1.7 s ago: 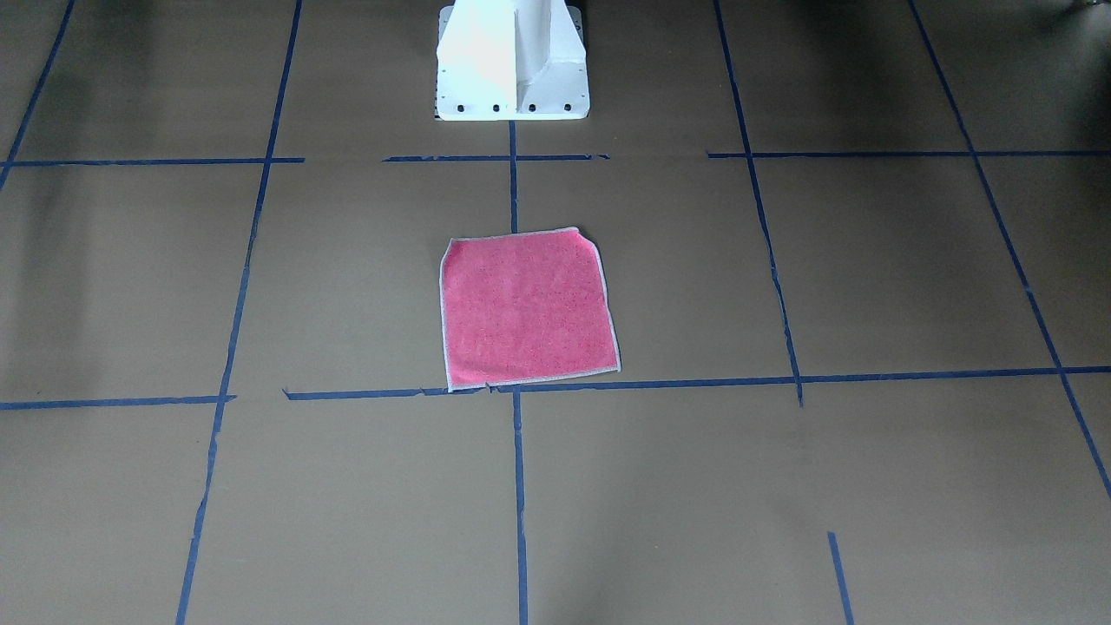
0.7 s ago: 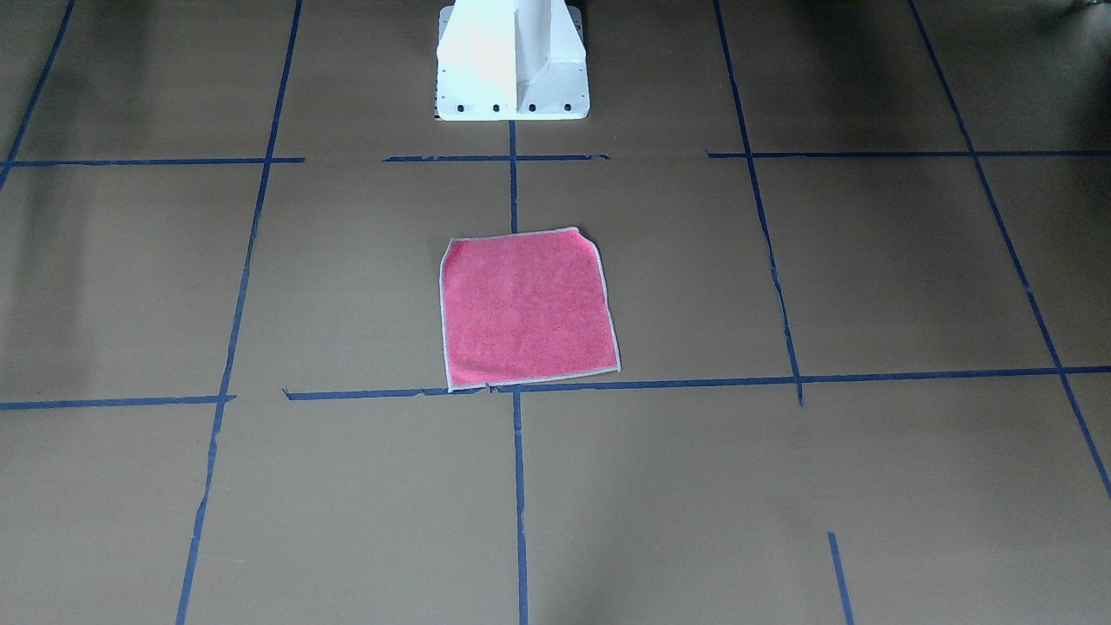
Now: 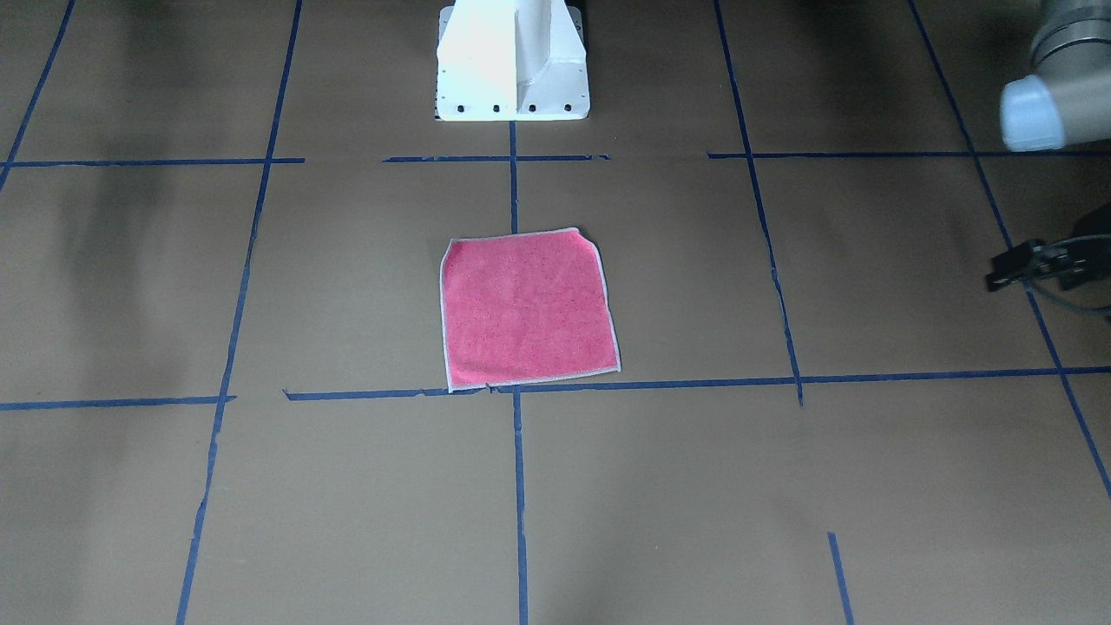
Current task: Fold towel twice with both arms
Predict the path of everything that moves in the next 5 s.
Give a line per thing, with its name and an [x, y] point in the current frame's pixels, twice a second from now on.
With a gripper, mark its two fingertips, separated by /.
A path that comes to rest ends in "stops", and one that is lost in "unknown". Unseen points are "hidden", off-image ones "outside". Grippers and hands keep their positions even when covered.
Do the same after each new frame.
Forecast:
robot's left gripper: [1063, 283]/[995, 283] [852, 286]/[791, 296] [717, 249]/[660, 266] [648, 223]/[599, 251] [606, 211]/[564, 245] [605, 222]/[567, 258] [607, 227]/[568, 261] [606, 227]/[569, 259] [598, 230]/[570, 253] [589, 238]/[579, 247] [584, 242]/[584, 242]
robot's right gripper: outside [151, 299]/[79, 295] [305, 283]/[239, 273] [403, 251]/[344, 234] [449, 265]/[396, 240] [463, 261]/[412, 237] [465, 252]/[413, 230] stops

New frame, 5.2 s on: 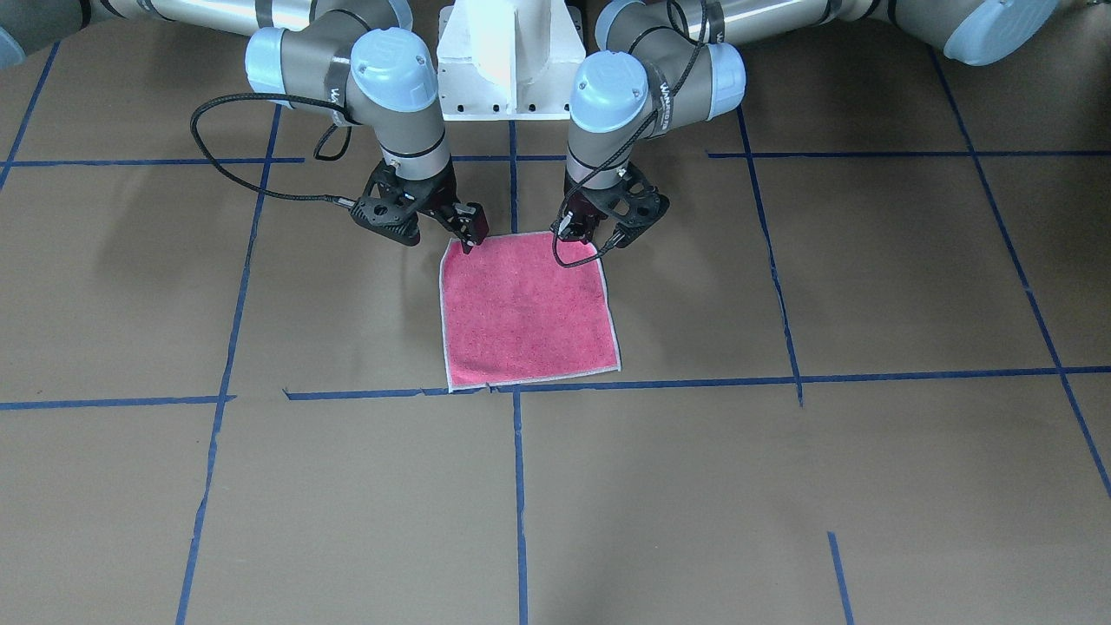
pink and grey towel: [528, 307] [528, 307] [528, 307] [528, 307] [528, 307] [527, 303] [526, 288] [525, 273] [524, 260] [523, 248] [523, 244]
robot's left gripper: [584, 241]/[583, 241] [584, 240]/[583, 240] [584, 239]/[583, 240] [583, 239]/[583, 239] [583, 239]/[583, 239] [582, 238]/[582, 238] [581, 218]/[580, 219] [578, 199]/[578, 199] [585, 182]/[584, 182] [583, 171]/[583, 171] [584, 172]/[583, 172]
robot's right gripper: [468, 249]/[416, 227] [470, 260]/[420, 237] [479, 260]/[430, 238] [473, 256]/[440, 242] [458, 249]/[455, 248] [451, 247]/[450, 247] [449, 231]/[448, 230] [455, 209]/[454, 209] [453, 189]/[452, 189] [449, 181]/[448, 180] [444, 187]/[443, 187]

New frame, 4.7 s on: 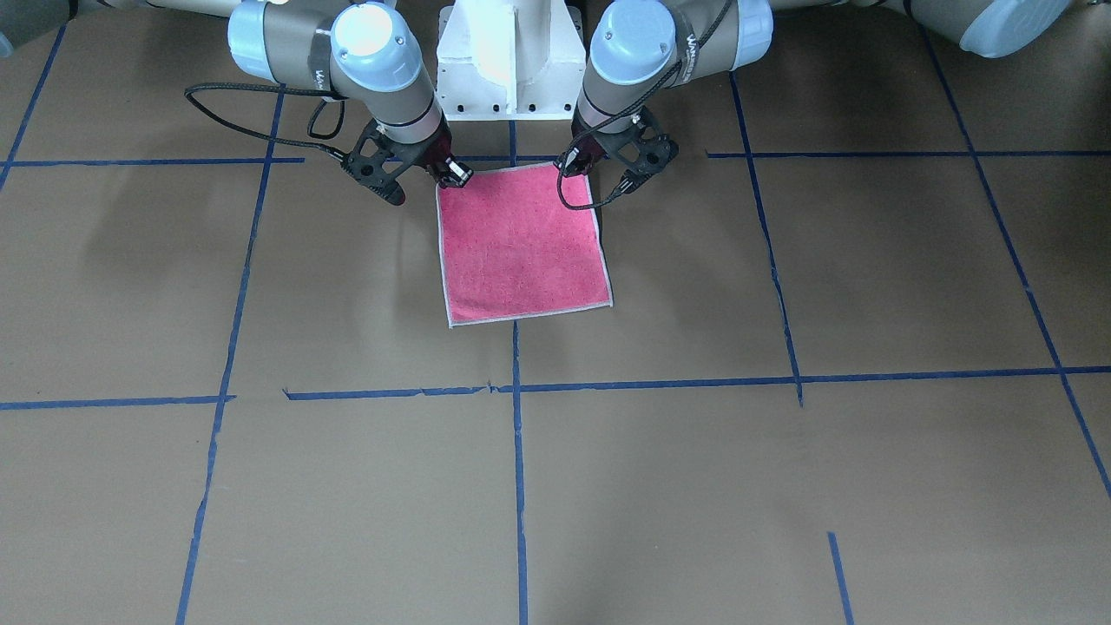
pink and grey towel: [523, 243] [523, 245] [523, 249] [523, 258] [523, 264] [523, 268] [523, 270] [524, 273] stops
robot's left gripper: [583, 171]/[583, 171] [584, 173]/[584, 174] [586, 184]/[586, 184] [591, 202]/[591, 203] [592, 214]/[592, 214] [591, 221]/[590, 221] [595, 231]/[594, 231] [597, 234]/[597, 235] [600, 244]/[599, 244] [603, 258]/[602, 258] [604, 268]/[604, 268]
robot's right gripper: [447, 183]/[446, 182] [441, 191]/[440, 191] [445, 201]/[444, 201] [445, 218]/[444, 218] [442, 230]/[441, 230] [448, 241]/[448, 241] [439, 251]/[438, 251] [446, 258]/[445, 258] [451, 268]/[450, 267] [443, 275]/[443, 274] [442, 279]/[441, 278]

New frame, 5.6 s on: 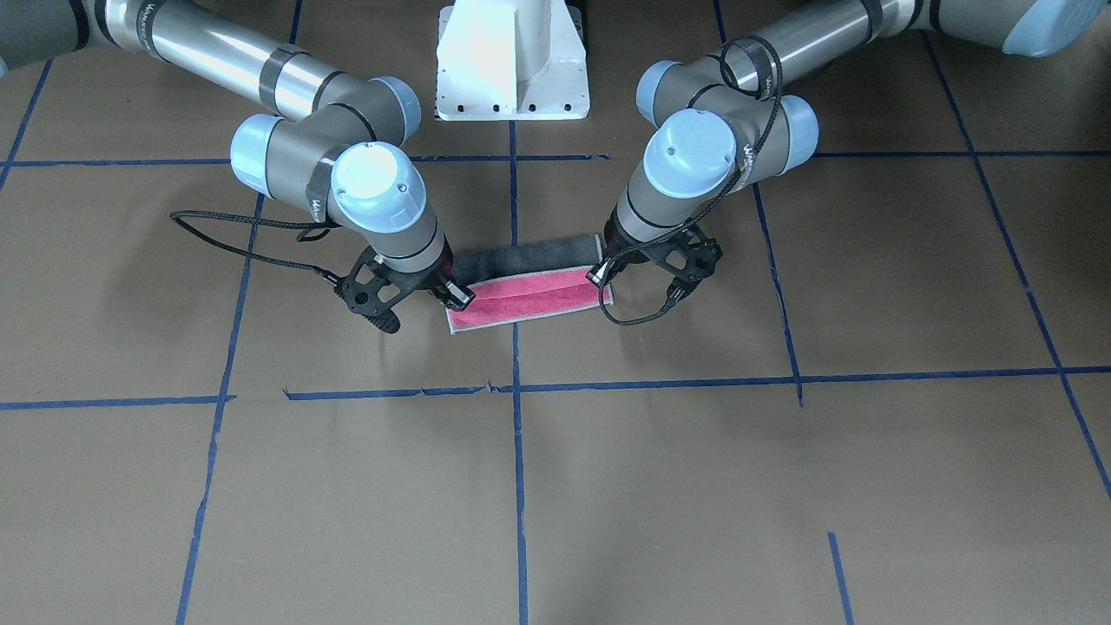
robot's left gripper: [606, 275]/[604, 278] [636, 292]/[608, 318] [673, 289]/[623, 313] [654, 260]/[599, 271] [628, 239]/[574, 247] [627, 237]/[574, 248] [623, 237]/[573, 252] [627, 244]/[578, 261] [626, 247]/[578, 265] [617, 240]/[571, 257] [608, 238]/[570, 251]
robot's right gripper: [450, 300]/[439, 291] [442, 341]/[393, 310] [382, 366]/[327, 336] [293, 364]/[229, 344] [161, 372]/[85, 364] outside outside outside outside stops

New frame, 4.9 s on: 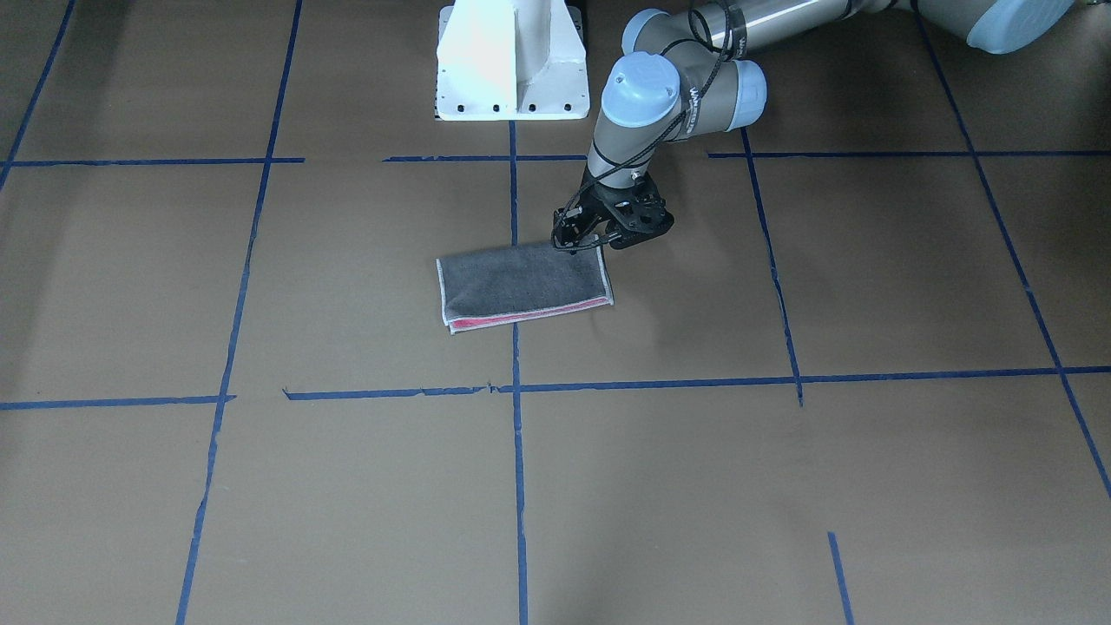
pink and grey towel: [524, 281] [524, 281] [524, 281] [522, 282] [515, 283] [507, 285] [499, 287] [489, 289] stops
robot's left gripper: [610, 238]/[569, 251] [601, 242]/[576, 250] [588, 246]/[585, 247] [584, 244]/[583, 244] [572, 247]/[571, 247] [536, 260]/[535, 260] [494, 269]/[494, 268] [461, 273]/[460, 272] [444, 270]/[443, 270] [449, 273]/[441, 268] [457, 265]/[417, 241]

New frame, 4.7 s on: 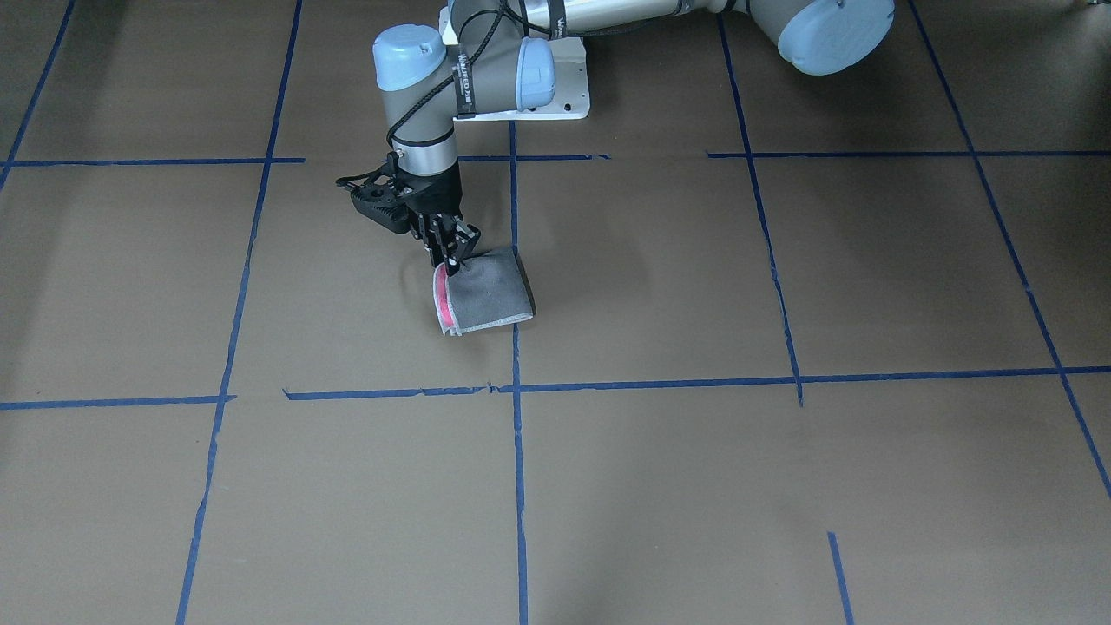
robot's left gripper: [453, 275]/[433, 263] [482, 246]/[433, 218] [605, 221]/[542, 192] [808, 230]/[734, 208] [1028, 266]/[951, 247] outside/[1073, 287] outside outside outside outside outside

